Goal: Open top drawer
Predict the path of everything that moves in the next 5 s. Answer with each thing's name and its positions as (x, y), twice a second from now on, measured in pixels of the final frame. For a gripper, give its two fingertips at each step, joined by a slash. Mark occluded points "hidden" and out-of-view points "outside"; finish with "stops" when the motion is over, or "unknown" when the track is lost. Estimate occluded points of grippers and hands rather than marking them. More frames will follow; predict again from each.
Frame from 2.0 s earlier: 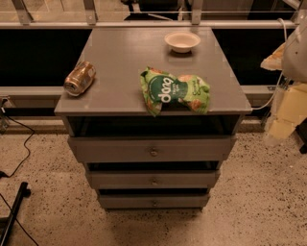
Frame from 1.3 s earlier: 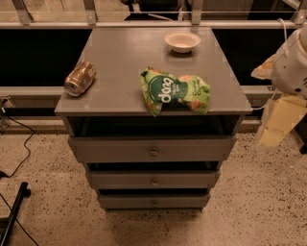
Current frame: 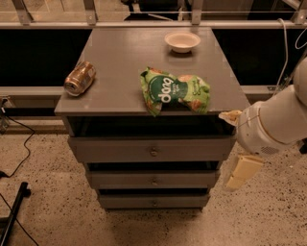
grey wooden drawer: (153, 135) (153, 135) (153, 135) (153, 135) (153, 135) (153, 135) (153, 135) (153, 135) (153, 138) (153, 141) (153, 145)
robot gripper: (219, 116)/(225, 189) (201, 129)/(207, 199) (195, 132)/(201, 202) (194, 132)/(201, 200) (195, 132)/(205, 196) (194, 134)/(205, 193) (190, 131)/(203, 186) (187, 126)/(199, 177) (186, 130)/(196, 173) (185, 140)/(192, 171) (184, 149)/(188, 169)

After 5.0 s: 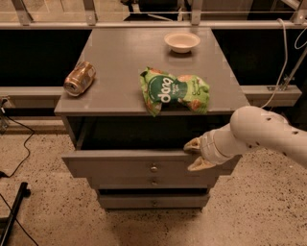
grey wooden drawer: (153, 145) (153, 145) (153, 145) (153, 145) (153, 145) (153, 147) (153, 154) (153, 157) stops
robot gripper: (184, 149)/(188, 169) (184, 145)/(193, 180) (184, 133)/(199, 190) (187, 138)/(199, 187) (190, 143)/(200, 184) (191, 151)/(196, 180) (192, 164)/(196, 181) (194, 162)/(200, 186) (193, 153)/(204, 193) (191, 150)/(200, 184) (189, 149)/(194, 165)

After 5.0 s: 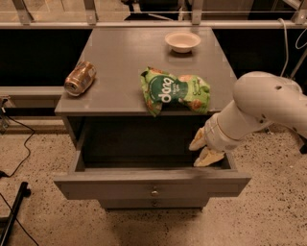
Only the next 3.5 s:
grey wooden drawer: (153, 158) (153, 158) (153, 158) (153, 160) (153, 163) (153, 167) (153, 173) (153, 175)
robot gripper: (189, 149)/(194, 165) (188, 153)/(189, 158) (187, 158)/(188, 161) (188, 165)/(191, 169) (189, 172)/(193, 176) (190, 180)/(195, 184) (192, 191)/(195, 196) (198, 189)/(202, 194)

